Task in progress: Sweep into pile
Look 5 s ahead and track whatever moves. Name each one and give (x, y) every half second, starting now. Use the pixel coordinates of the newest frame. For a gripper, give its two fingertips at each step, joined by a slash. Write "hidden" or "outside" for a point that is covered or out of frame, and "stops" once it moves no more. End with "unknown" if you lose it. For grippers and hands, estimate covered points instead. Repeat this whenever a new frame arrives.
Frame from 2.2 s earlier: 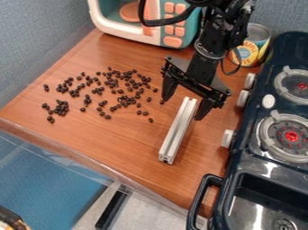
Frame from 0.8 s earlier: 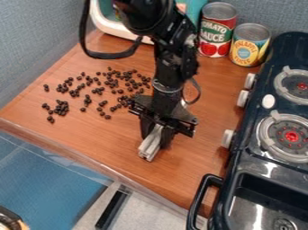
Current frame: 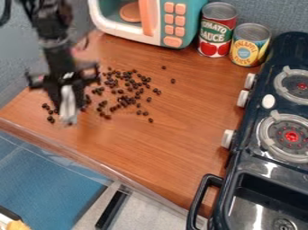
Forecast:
silver aluminium bar: (68, 94) (41, 119) (42, 117) (49, 115) (55, 113) (62, 108) (83, 101) (105, 95) (117, 92) (111, 94) (88, 102)
dark coffee beans: (103, 93) (103, 93) (103, 93) (104, 92) (105, 92) (107, 91) (114, 90) (121, 88) (126, 87) stops
black robot gripper: (59, 110)/(79, 108) (39, 138)/(58, 129) (42, 137)/(60, 127) (50, 132)/(67, 121) (58, 128)/(74, 118) (62, 125)/(80, 117) (83, 117)/(100, 110) (105, 111)/(121, 103) (117, 108)/(133, 101) (111, 112)/(128, 104) (88, 123)/(106, 115)

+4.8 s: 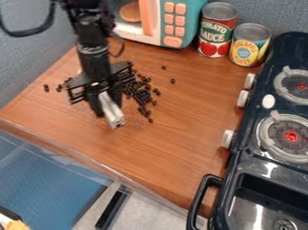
silver aluminium bar: (101, 96) (73, 107) (62, 100) (63, 93) (71, 87) (92, 86) (91, 80) (84, 73) (70, 77) (44, 98) (28, 107)
dark coffee beans: (128, 86) (128, 86) (128, 86) (128, 86) (129, 86) (131, 86) (134, 85) (138, 85) stops
black robot gripper: (100, 116)/(118, 109) (73, 128)/(91, 119) (63, 119)/(81, 112) (61, 111)/(79, 105) (64, 102)/(83, 100) (85, 101)/(103, 98) (84, 96)/(103, 93) (77, 90)/(98, 87) (63, 95)/(85, 91) (39, 117)/(60, 111) (27, 126)/(47, 118)

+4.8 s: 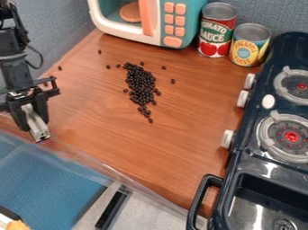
silver aluminium bar: (28, 110) (28, 102) (36, 96) (48, 87) (59, 79) (68, 73) (85, 77) (99, 82) (90, 80) (72, 78) (55, 75)
black robot gripper: (25, 130)/(46, 123) (29, 120)/(49, 111) (38, 109)/(55, 99) (46, 101)/(64, 95) (54, 94)/(72, 91) (61, 88)/(79, 86) (75, 90)/(92, 91) (87, 94)/(104, 96) (77, 93)/(97, 94) (59, 90)/(78, 92) (40, 87)/(59, 90)

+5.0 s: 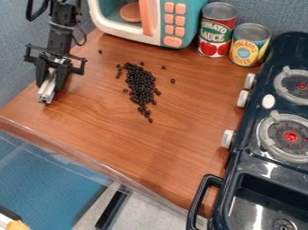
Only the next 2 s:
silver aluminium bar: (55, 75) (56, 72) (92, 73) (102, 76) (108, 78)
black robot gripper: (40, 87)/(59, 90) (42, 83)/(60, 87) (77, 83)/(94, 89) (86, 87)/(104, 92) (91, 89)/(110, 94)

